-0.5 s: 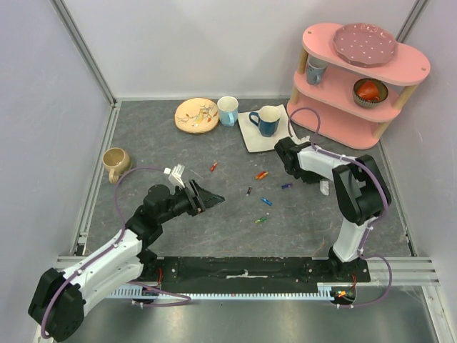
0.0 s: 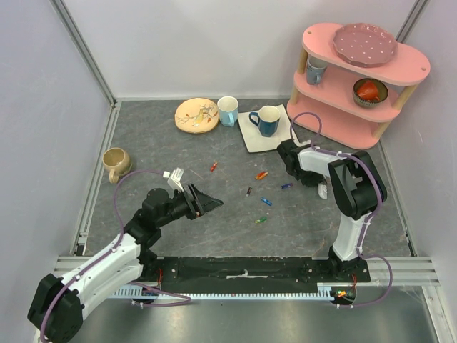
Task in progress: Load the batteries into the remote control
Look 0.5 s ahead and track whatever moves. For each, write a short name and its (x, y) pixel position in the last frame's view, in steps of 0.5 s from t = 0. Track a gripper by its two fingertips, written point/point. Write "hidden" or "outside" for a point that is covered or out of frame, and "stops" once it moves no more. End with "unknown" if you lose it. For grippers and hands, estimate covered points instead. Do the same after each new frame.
robot's right gripper: (322, 185)/(326, 184) (311, 185)/(324, 182)

